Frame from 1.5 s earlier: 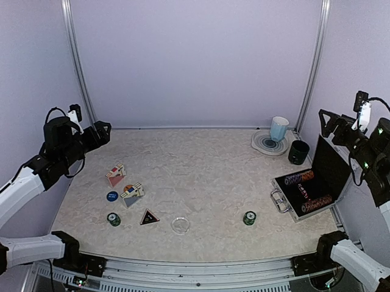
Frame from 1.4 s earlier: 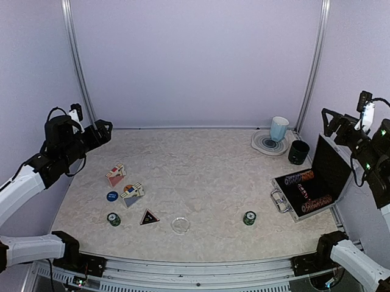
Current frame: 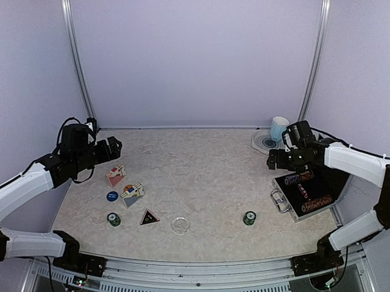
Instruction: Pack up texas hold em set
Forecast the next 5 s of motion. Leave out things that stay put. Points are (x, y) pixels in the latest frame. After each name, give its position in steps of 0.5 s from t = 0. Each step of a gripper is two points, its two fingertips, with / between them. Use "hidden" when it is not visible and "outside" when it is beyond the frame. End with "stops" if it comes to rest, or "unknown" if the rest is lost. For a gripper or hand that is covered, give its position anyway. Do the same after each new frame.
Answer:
aluminum poker chip case: (314, 182) (315, 182) (315, 182) (315, 181) (315, 181) (307, 179) (294, 174) (279, 170) (267, 167) (250, 164) (234, 161)
robot's right gripper: (267, 162)/(289, 165) (261, 172)/(282, 173) (257, 172)/(278, 174) (260, 174)/(281, 176) (258, 182)/(280, 183) (256, 184)/(276, 184) (235, 180)/(256, 177) (222, 180)/(242, 175) (211, 177)/(231, 172) (196, 174)/(215, 168) (181, 177)/(199, 169)

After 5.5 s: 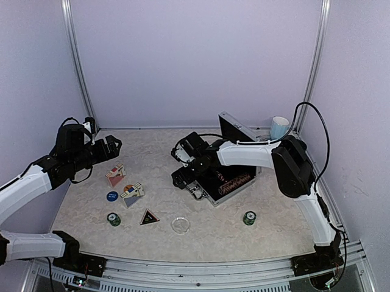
aluminum poker chip case: (228, 162) (228, 162) (228, 162) (228, 162) (228, 162) (228, 162) (227, 162) (223, 160) (218, 157) (213, 154) (210, 153)
robot's left gripper: (100, 149)/(120, 142) (100, 149)/(120, 142) (109, 143)/(129, 137) (151, 131)/(171, 125) (185, 136)/(201, 131) (192, 146)/(207, 142) (193, 149)/(207, 144) (191, 153)/(204, 148) (185, 157)/(199, 151) (182, 162)/(197, 155) (179, 164)/(194, 157)
robot's right gripper: (174, 185)/(191, 174) (186, 166)/(205, 155) (224, 184)/(247, 175) (252, 194)/(276, 191) (259, 188)/(282, 189) (260, 188)/(282, 191) (252, 184)/(274, 186) (248, 182)/(270, 183) (243, 176)/(265, 176) (239, 170)/(259, 170) (234, 166)/(254, 165)

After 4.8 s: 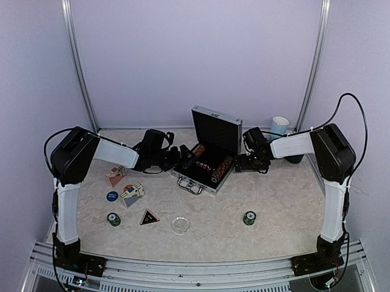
robot's left gripper: (179, 163)/(194, 156) (181, 170)/(197, 164) (185, 178)/(203, 172) (184, 181)/(202, 175) (180, 175)/(198, 170) (166, 164)/(186, 158) (156, 155)/(178, 152) (140, 135)/(163, 134) (140, 147)/(162, 148) (137, 139)/(158, 139) (137, 140)/(158, 139)
robot's right gripper: (235, 167)/(255, 166) (234, 165)/(254, 164) (234, 164)/(254, 163) (232, 164)/(252, 163) (230, 164)/(249, 163) (235, 165)/(256, 164) (246, 161)/(267, 160) (248, 161)/(268, 160) (252, 167)/(272, 164) (251, 164)/(271, 159) (252, 162)/(272, 157)

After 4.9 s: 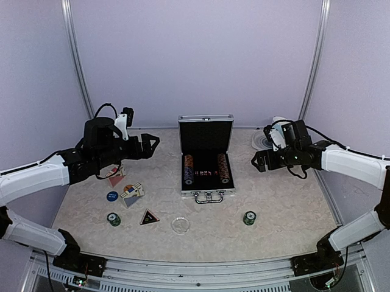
robot's left gripper: (137, 140)/(158, 139) (136, 140)/(157, 140) (135, 145)/(158, 146) (132, 148)/(155, 150) (129, 147)/(152, 148) (128, 147)/(151, 148) (125, 146)/(149, 147) (123, 148)/(148, 149) (119, 151)/(144, 152) (116, 151)/(140, 150) (117, 151)/(141, 150)
robot's right gripper: (252, 162)/(272, 157) (252, 164)/(272, 159) (254, 166)/(275, 162) (261, 170)/(282, 165) (263, 168)/(284, 164) (263, 168)/(285, 164) (263, 169)/(285, 165) (264, 171)/(285, 166) (258, 177)/(279, 172) stops

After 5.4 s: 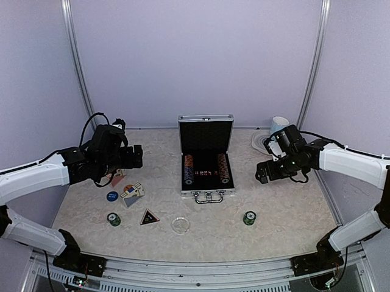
robot's left gripper: (116, 152)/(142, 152) (115, 157)/(141, 158) (119, 163)/(144, 166) (123, 161)/(148, 163) (128, 157)/(153, 157) (133, 151)/(157, 151) (130, 148)/(154, 148) (127, 147)/(151, 148) (124, 147)/(149, 148) stops
robot's right gripper: (256, 177)/(277, 172) (252, 178)/(273, 171) (243, 185)/(264, 175) (245, 178)/(267, 171) (246, 176)/(269, 171) (258, 159)/(282, 154) (272, 146)/(297, 141) (284, 160)/(307, 154) (283, 162)/(305, 155) (288, 154)/(310, 151) (288, 153)/(309, 152)

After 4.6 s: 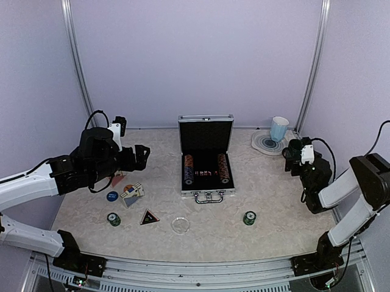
robot's left gripper: (125, 149)/(149, 150) (125, 150)/(149, 151) (124, 150)/(148, 150) (124, 150)/(148, 150) (123, 150)/(148, 150) (120, 147)/(144, 147) (124, 147)/(148, 148) (120, 146)/(145, 146) (118, 146)/(143, 146) (118, 151)/(142, 153) (113, 157)/(138, 157)
robot's right gripper: (288, 152)/(310, 150) (289, 160)/(311, 159) (290, 161)/(313, 159) (292, 157)/(314, 157) (292, 158)/(314, 157) (292, 158)/(314, 157) (292, 158)/(314, 157) (292, 156)/(314, 156) (291, 122)/(313, 123) (271, 149)/(292, 148) (262, 147)/(281, 152)

